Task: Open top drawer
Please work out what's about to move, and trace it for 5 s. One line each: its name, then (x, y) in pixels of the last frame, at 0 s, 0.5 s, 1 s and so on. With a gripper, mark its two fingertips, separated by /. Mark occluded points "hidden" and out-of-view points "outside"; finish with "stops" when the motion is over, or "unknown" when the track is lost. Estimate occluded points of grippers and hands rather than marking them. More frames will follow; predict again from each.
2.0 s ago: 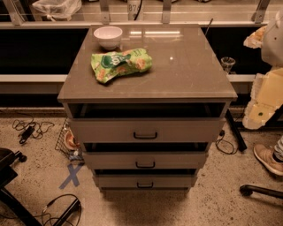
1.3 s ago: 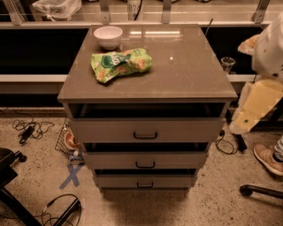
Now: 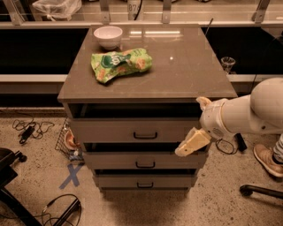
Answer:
robot gripper: (178, 153)/(198, 99) (177, 153)/(197, 100) (176, 156)/(193, 103) (175, 159)/(190, 106) (173, 160)/(188, 109) (175, 158)/(189, 109) (176, 153)/(190, 106) (173, 145)/(182, 113) (173, 134)/(180, 115) (173, 133)/(180, 115) (173, 132)/(180, 116)

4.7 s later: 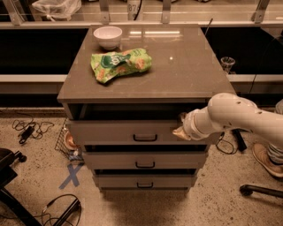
robot gripper: (173, 132)/(180, 116) (173, 132)/(180, 116) (173, 133)/(180, 116) (172, 134)/(180, 116) (172, 136)/(180, 117) (171, 151)/(181, 113) (176, 158)/(183, 125) (183, 162)/(186, 142) (187, 164)/(189, 153) (186, 165)/(193, 136) (184, 165)/(197, 119)

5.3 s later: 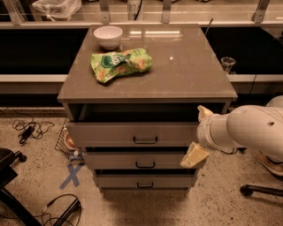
robot gripper: (183, 165)/(199, 107) (179, 160)/(192, 111) (175, 155)/(184, 115) (171, 150)/(178, 118) (171, 144)/(178, 119) (171, 138)/(177, 120) stops

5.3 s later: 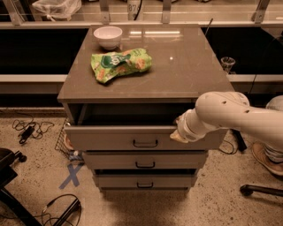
grey top drawer: (146, 130) (146, 130) (146, 129) (146, 131) (146, 135) (146, 135) (146, 136) (147, 137) (147, 138) stops
robot gripper: (171, 136)/(176, 121) (170, 155)/(179, 115) (170, 162)/(180, 113) (170, 156)/(177, 120) (172, 150)/(176, 130) (173, 146)/(176, 132) (173, 146)/(175, 133) (173, 148)/(174, 136) (173, 149)/(174, 137) (173, 152)/(174, 140) (173, 154)/(174, 141)

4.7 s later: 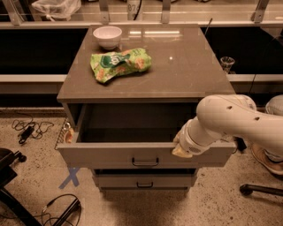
grey top drawer: (147, 139) (147, 140) (147, 140) (147, 143) (147, 147) (147, 151) (147, 154) (147, 157) (147, 159) (147, 162) (148, 167)
robot gripper: (173, 153)/(174, 140) (173, 154)/(174, 141) (173, 154)/(175, 142) (173, 160)/(175, 147) (175, 167)/(176, 154) (176, 176)/(177, 162) (176, 181)/(177, 168) (175, 186)/(175, 172) (173, 191)/(172, 177) (173, 198)/(172, 183) (174, 205)/(172, 191)

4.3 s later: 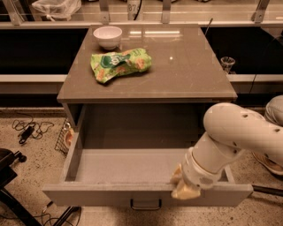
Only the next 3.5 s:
grey top drawer: (147, 161) (148, 165) (148, 169) (148, 172) stops
robot gripper: (173, 196)/(172, 181) (174, 202)/(172, 189) (175, 209)/(173, 197) (178, 206)/(175, 195) (183, 180)/(179, 172) (189, 152)/(184, 146) (208, 129)/(205, 124) (238, 116)/(236, 111)

